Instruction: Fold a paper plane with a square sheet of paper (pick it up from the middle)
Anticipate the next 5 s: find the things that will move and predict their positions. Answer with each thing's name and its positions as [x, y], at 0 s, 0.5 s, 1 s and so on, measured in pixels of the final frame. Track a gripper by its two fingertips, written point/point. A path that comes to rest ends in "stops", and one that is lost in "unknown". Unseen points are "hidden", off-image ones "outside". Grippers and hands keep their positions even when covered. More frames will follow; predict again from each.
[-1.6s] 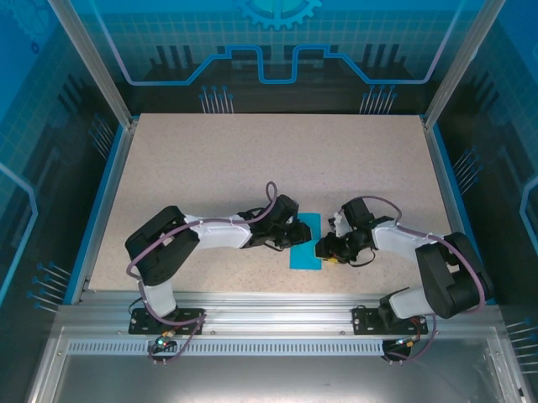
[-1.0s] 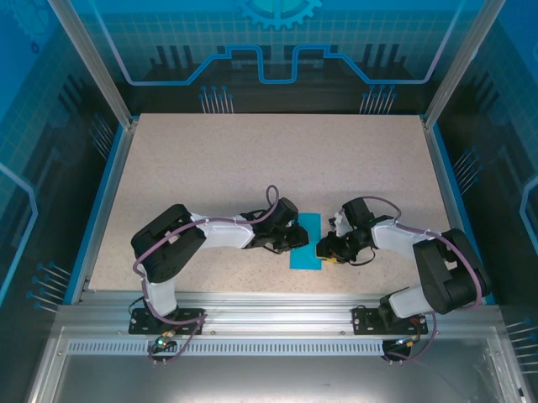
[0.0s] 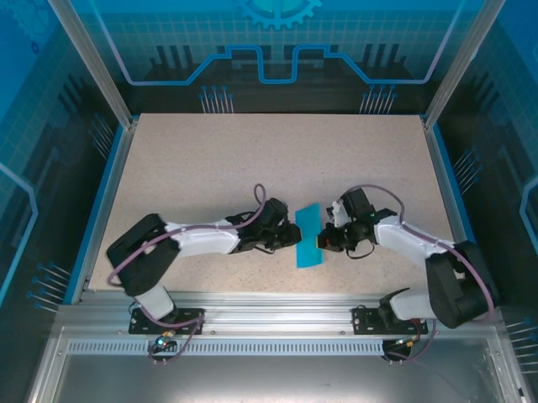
teal sheet of paper: [308, 237] [300, 237] [294, 237] stops
robot's left gripper: [293, 239]/[299, 238] [237, 228]/[245, 224] [213, 235]/[224, 228] [277, 240]/[284, 238] [285, 241]/[291, 240] [284, 244]/[289, 243] [284, 245]/[289, 244] [283, 245]/[291, 244] [292, 255]/[311, 264] [294, 249]/[312, 260] [297, 251]/[300, 252]
robot's right gripper: [317, 246]/[317, 246] [322, 227]/[322, 227] [283, 244]/[298, 240] [317, 247]/[328, 250] [308, 250]/[318, 254] [308, 251]/[317, 253] [303, 247]/[312, 249] [303, 239]/[306, 240] stops

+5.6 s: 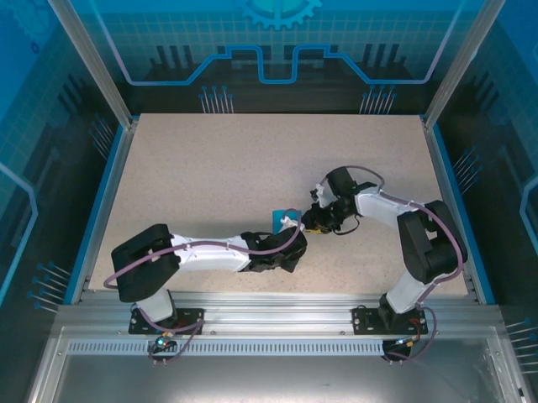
robot's left gripper: [290, 252]/[291, 252] [289, 252]/[290, 252] [283, 246]/[283, 246] [281, 245]/[281, 246] stops
robot's right gripper: [302, 229]/[306, 231] [293, 229]/[295, 229] [292, 228]/[294, 229] [292, 228]/[294, 229] [291, 228]/[294, 229] [291, 228]/[294, 229] [292, 228]/[294, 229] [292, 228]/[294, 229] [292, 228]/[294, 229] [291, 228]/[294, 229] [300, 223]/[304, 224]

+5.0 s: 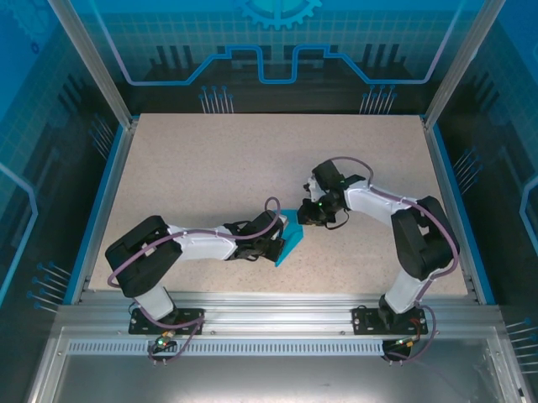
robot's left gripper: [278, 247]/[278, 247] [280, 245]/[280, 245] [279, 244]/[280, 244] [279, 245]/[280, 245] [279, 245]/[280, 245] [279, 244]/[280, 245] [279, 245]/[280, 245] [279, 245]/[280, 245] [280, 245]/[280, 245] [274, 237]/[286, 241] [285, 245]/[290, 246]
robot's right gripper: [300, 223]/[304, 224] [299, 226]/[301, 227] [298, 226]/[300, 226] [298, 224]/[301, 225] [295, 241]/[296, 241] [289, 242]/[289, 242] [292, 240]/[293, 240] stops

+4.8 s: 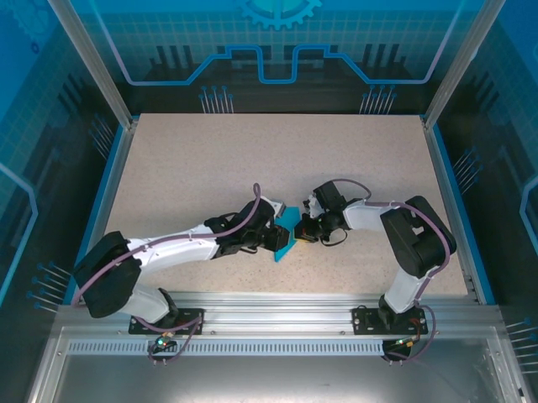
robot's left gripper: [281, 235]/[287, 237] [287, 252]/[291, 252] [284, 257]/[287, 258] [275, 266]/[279, 266] [278, 253]/[283, 252] [279, 258]/[282, 258] [279, 258]/[282, 258] [280, 259]/[281, 258] [280, 259]/[280, 259] [279, 259]/[281, 259] [274, 265]/[277, 265]
robot's right gripper: [295, 238]/[295, 238] [295, 238]/[295, 238] [294, 238]/[294, 238] [293, 238]/[294, 238] [294, 238]/[294, 238] [294, 238]/[294, 238] [284, 245]/[285, 245] [295, 234]/[296, 234] [303, 226]/[304, 226] [288, 235]/[289, 236] [287, 236]/[288, 236]

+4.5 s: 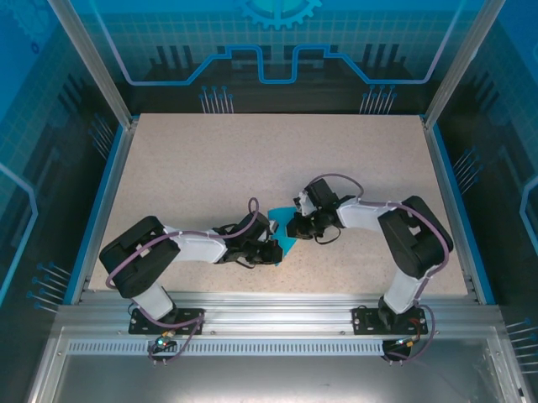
robot's left gripper: [279, 259]/[281, 259] [274, 265]/[277, 265] [259, 275]/[264, 275] [278, 237]/[283, 237] [279, 238]/[283, 238] [273, 241]/[277, 241] [272, 244]/[275, 244] [272, 244]/[275, 244] [271, 243]/[276, 243] [275, 246]/[285, 249] [267, 254]/[278, 259]
robot's right gripper: [288, 235]/[289, 235] [287, 236]/[288, 236] [287, 234]/[289, 234] [302, 220]/[310, 222] [297, 232]/[306, 235] [294, 236]/[303, 239] [289, 235]/[296, 236] [285, 232]/[291, 233] [288, 236]/[290, 237] [286, 239]/[288, 239] [286, 240]/[287, 241]

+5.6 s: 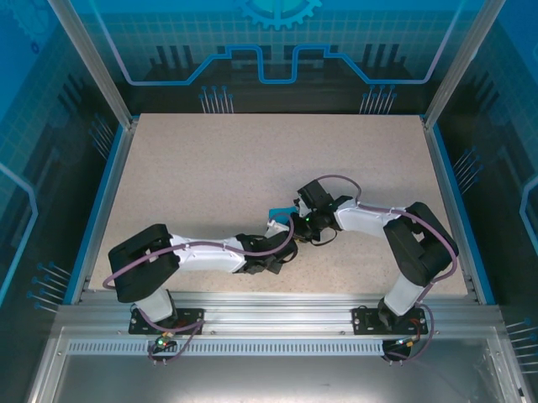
robot's left gripper: [267, 251]/[276, 256] [269, 248]/[279, 253] [269, 248]/[280, 252] [268, 249]/[278, 254] [266, 250]/[274, 253] [268, 251]/[271, 253] [271, 250]/[272, 250] [264, 247]/[275, 253] [266, 248]/[270, 250] [266, 248]/[267, 249] [264, 248]/[264, 248]
robot's right gripper: [285, 237]/[288, 238] [284, 237]/[287, 237] [283, 237]/[286, 238] [283, 236]/[286, 237] [282, 236]/[285, 237] [282, 235]/[285, 236] [282, 235]/[285, 236] [281, 232]/[282, 233] [281, 233]/[282, 233] [279, 232]/[285, 234] [281, 223]/[289, 225]

